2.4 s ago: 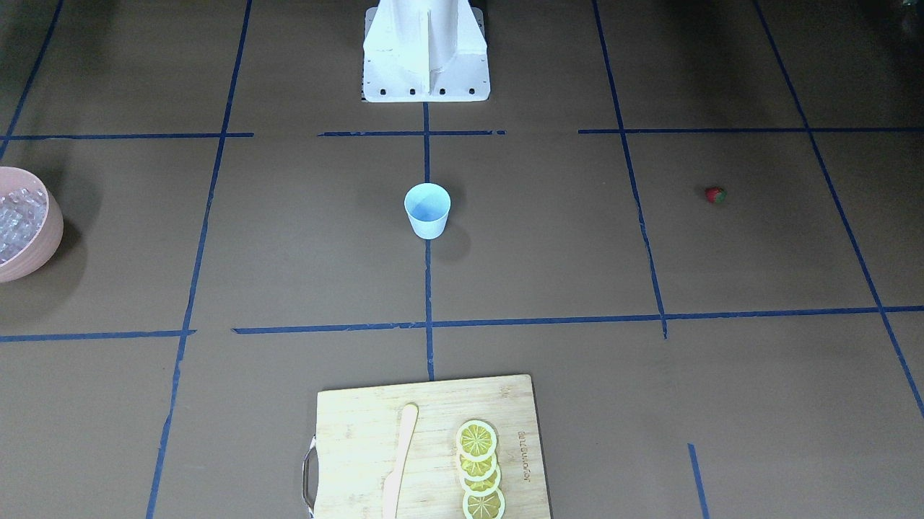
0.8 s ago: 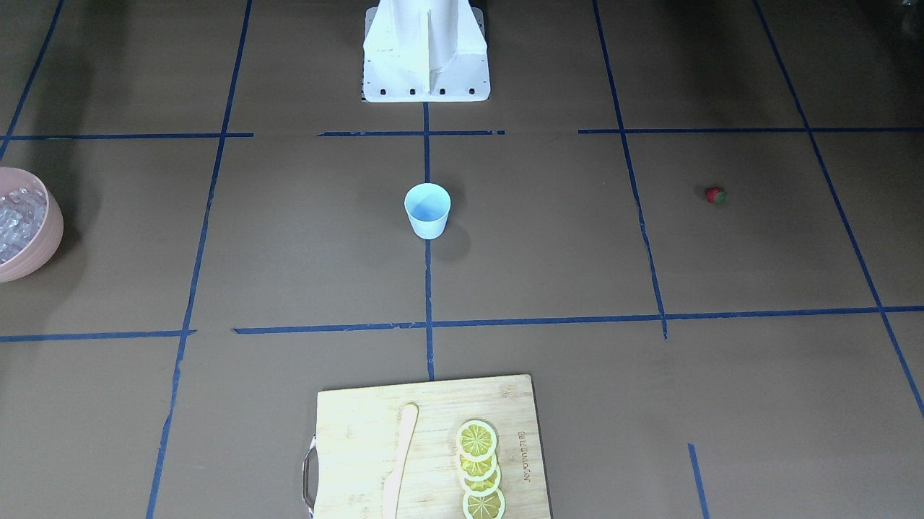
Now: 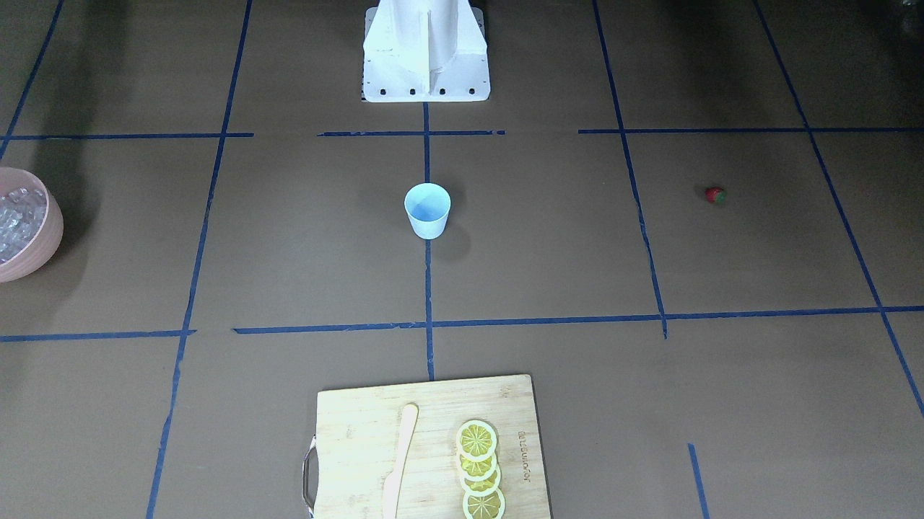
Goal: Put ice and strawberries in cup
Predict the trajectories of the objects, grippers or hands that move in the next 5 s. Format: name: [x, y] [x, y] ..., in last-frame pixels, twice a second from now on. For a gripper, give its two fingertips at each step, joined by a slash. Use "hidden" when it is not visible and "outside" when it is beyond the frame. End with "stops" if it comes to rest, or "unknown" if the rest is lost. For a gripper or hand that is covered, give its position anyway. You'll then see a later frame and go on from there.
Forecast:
clear ice cube: hidden hidden hidden hidden hidden hidden hidden hidden [305, 205] [382, 187] [410, 184]
robot's right gripper: outside outside outside outside outside outside [6, 236]/outside [123, 238]/[100, 243] [300, 212]/[280, 216] [402, 184]/[384, 186] [426, 187]/[408, 187]

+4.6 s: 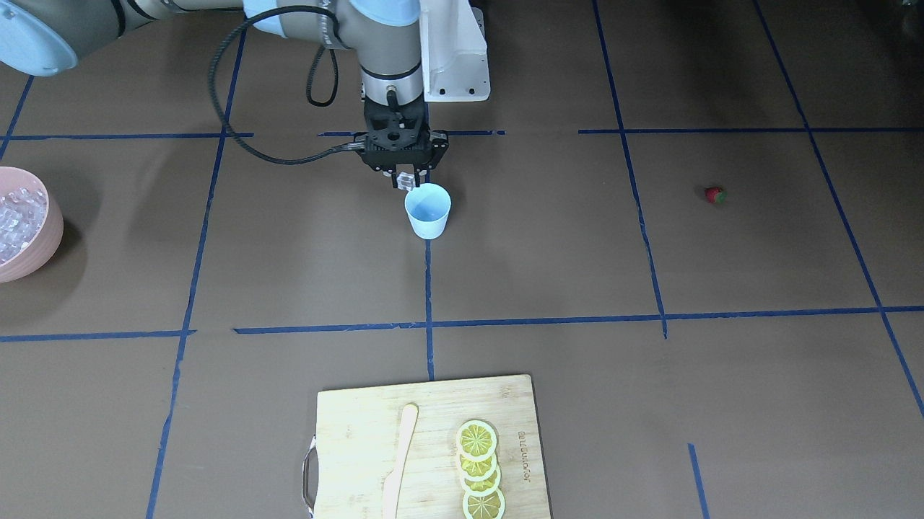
clear ice cube: [406, 182] [411, 185] [416, 188] [422, 197] [427, 208] [432, 216] stops
robot's right gripper: [416, 183]/[397, 184] [427, 189]/[408, 189] [427, 190]/[409, 191] [436, 188]/[403, 189] [436, 192]/[380, 194] [330, 228]/[268, 238] [131, 252]/[63, 275] [4, 228]/outside outside [9, 206]/outside [22, 202]/outside

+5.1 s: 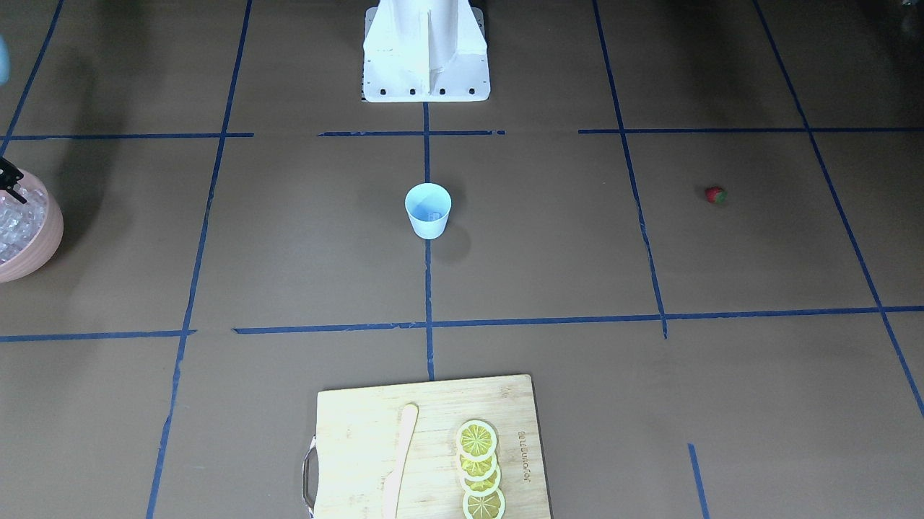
robot's right gripper: [23, 202]/outside [23, 204]/outside [16, 213]/outside [14, 216]/[2, 224] outside [8, 237]/outside [135, 242]/[120, 247] [316, 215]/[302, 218] [425, 193]/[412, 193] [435, 192]/[422, 192] [447, 189]/[412, 190]

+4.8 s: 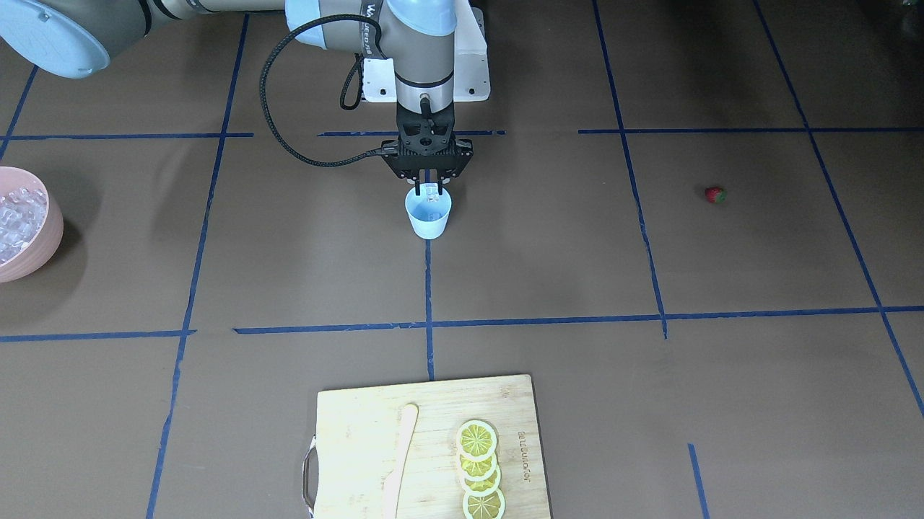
clear ice cube: [429, 190] [428, 200] [426, 210] stops
robot's right gripper: [438, 191]/[421, 191] [456, 185]/[404, 187] [447, 193]/[393, 195] [401, 206]/[343, 210] [255, 208]/[192, 220] [62, 194]/outside outside outside [5, 210]/outside [6, 207]/outside outside

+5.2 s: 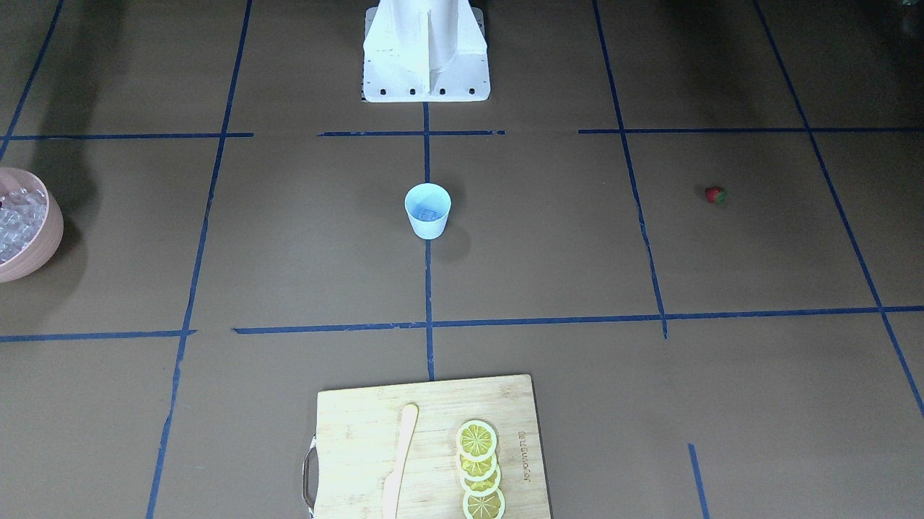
clear ice cube: hidden hidden hidden [170, 196] [324, 183] [395, 189] [434, 199] [430, 203] [426, 206] stops
robot's right gripper: outside [9, 195]/outside [38, 197]/[14, 202] [177, 197]/[152, 201] [349, 184]/[327, 184] [429, 182]/[409, 181] [445, 200]/[426, 199] [448, 198]/[414, 197] [458, 195]/[403, 193] [396, 225]/[336, 226] [223, 245]/[153, 259]

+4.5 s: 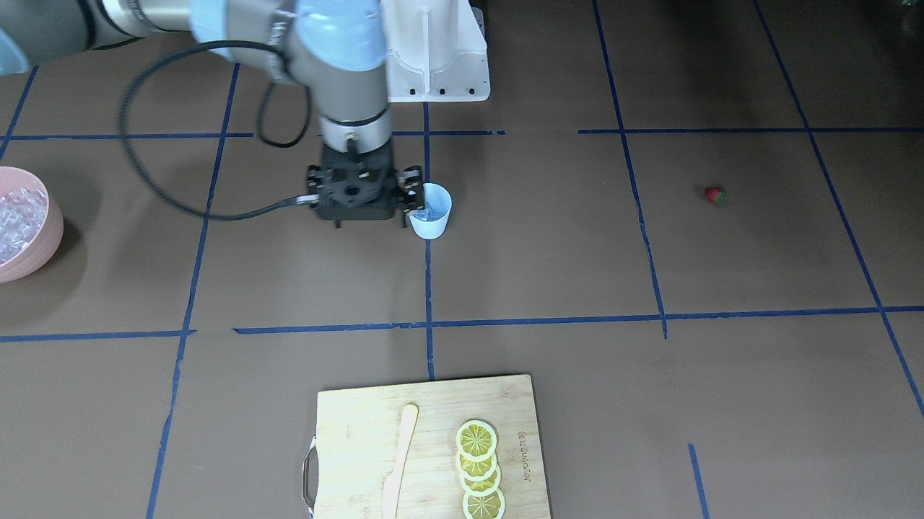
red strawberry: [715, 195] [715, 195] [715, 195] [715, 195] [715, 195] [715, 195] [715, 195] [715, 195] [717, 195] [707, 184] [688, 166]
robot's left gripper: outside outside outside outside [912, 184]/[856, 171] [822, 192]/[772, 185] [757, 196]/[711, 192] [743, 203]/[700, 199] [739, 201]/[698, 197] [726, 201]/[710, 199] [717, 189]/[702, 187]
robot's right gripper: [399, 224]/[338, 225] [227, 245]/[158, 259] outside outside outside stops

